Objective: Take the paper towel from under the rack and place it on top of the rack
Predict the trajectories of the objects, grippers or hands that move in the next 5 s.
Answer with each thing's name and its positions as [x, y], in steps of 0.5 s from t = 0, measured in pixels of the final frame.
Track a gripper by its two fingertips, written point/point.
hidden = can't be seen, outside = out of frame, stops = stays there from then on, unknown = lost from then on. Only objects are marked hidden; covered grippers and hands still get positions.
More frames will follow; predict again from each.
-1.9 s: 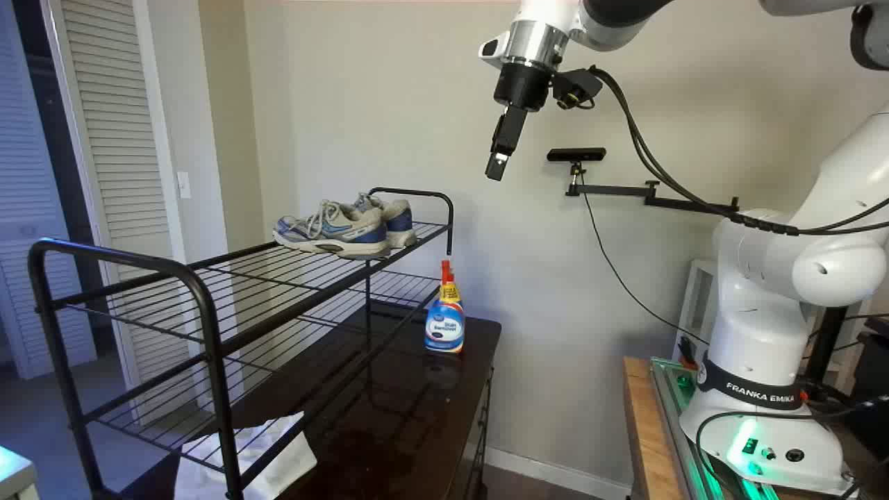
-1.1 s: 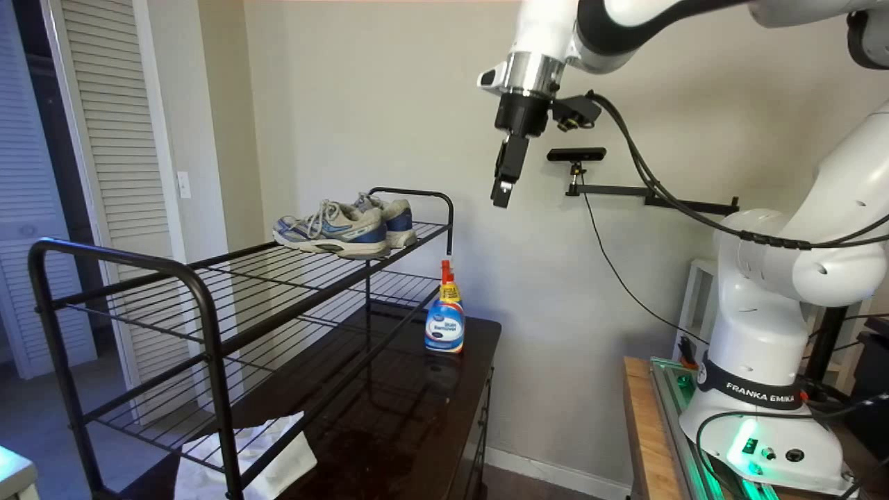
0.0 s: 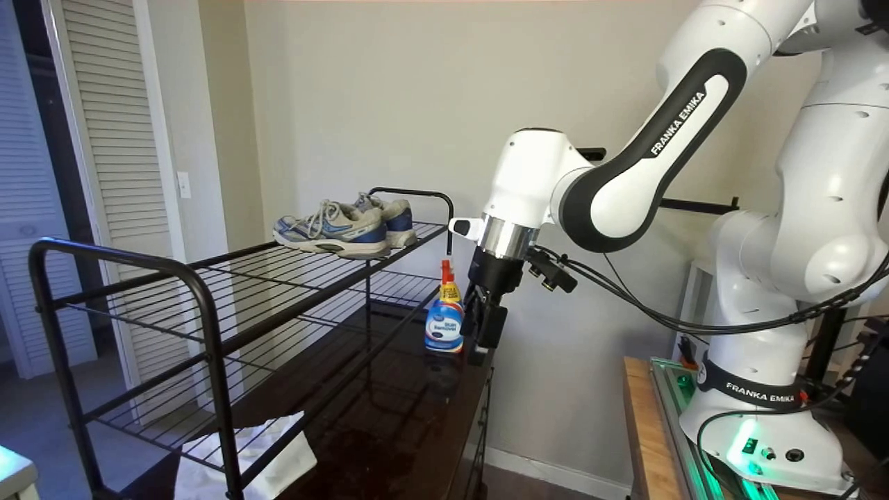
gripper: [464, 335]/[472, 363] [461, 351]/[465, 380] [464, 403]/[469, 437] [454, 395]/[458, 429] [430, 410]/[433, 449] [412, 451]/outside [391, 454]/outside [363, 412]/[353, 456] [342, 412]/[326, 453] [339, 429]/[320, 471] [340, 445]/[321, 489]

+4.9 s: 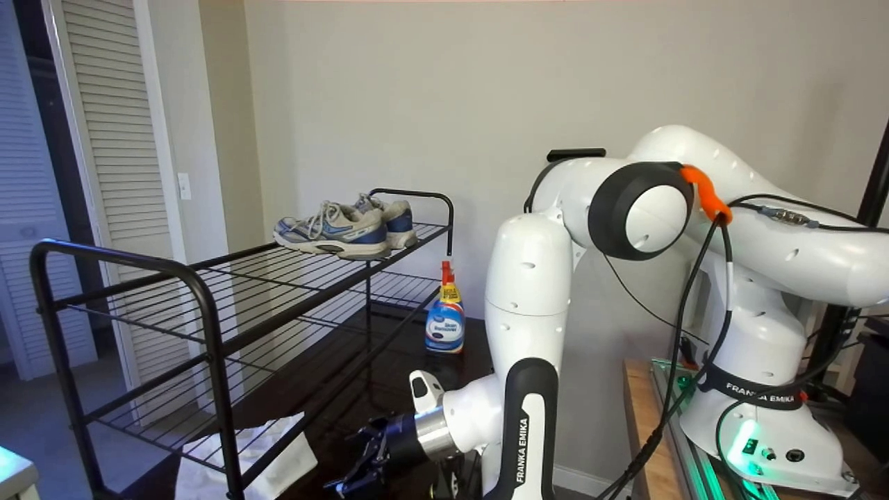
white paper towel: [244, 460] [244, 460] [244, 460] [244, 460] [244, 460] [240, 458] [238, 457] [291, 461] [344, 465] [374, 457] [403, 449]
gripper: [344, 447]/[326, 491] [330, 446]/[309, 490] [321, 440]/[298, 481] [317, 444]/[292, 484] [309, 448]/[283, 489] [295, 453]/[277, 479] [286, 463]/[283, 467] [324, 462]/[324, 462] [395, 473]/[395, 473] [410, 475]/[410, 475] [452, 432]/[452, 432]

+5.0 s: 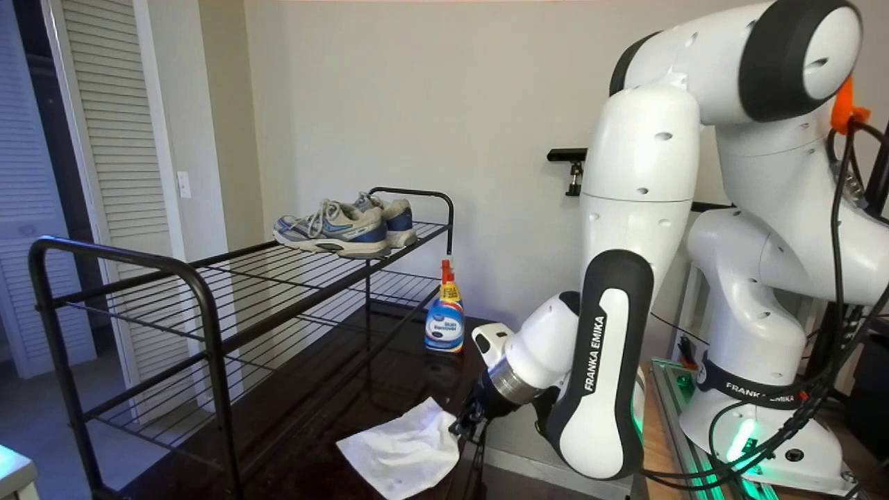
white paper towel: [403, 449] [418, 444] [434, 440] [450, 418] [456, 403] [439, 407] [455, 370] [430, 322] [399, 273] [354, 234] [281, 188]
gripper: [452, 432]/[452, 432] [460, 400]/[460, 401] [467, 406]/[467, 407] [501, 399]/[501, 400] [460, 348]/[460, 348] [471, 363]/[471, 363] [471, 325]/[471, 326] [412, 241]/[412, 241] [402, 223]/[401, 224] [354, 186]/[353, 186] [287, 126]/[287, 125]

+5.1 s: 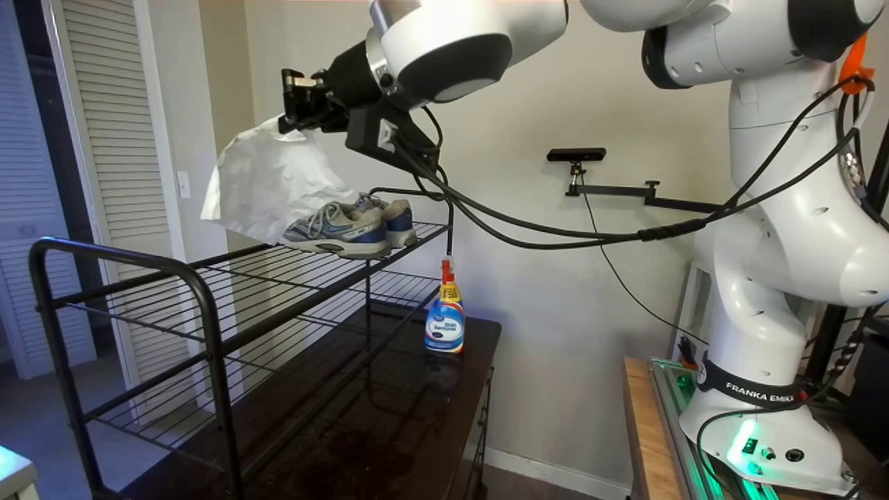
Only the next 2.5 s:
white paper towel: [271, 182] [268, 233] [267, 243] [266, 251] [272, 254] [282, 272]
gripper: [283, 124]/[283, 124] [269, 188]/[268, 188] [296, 268]/[295, 269] [295, 243]/[276, 242] [329, 226]/[279, 222] [348, 208]/[293, 206]

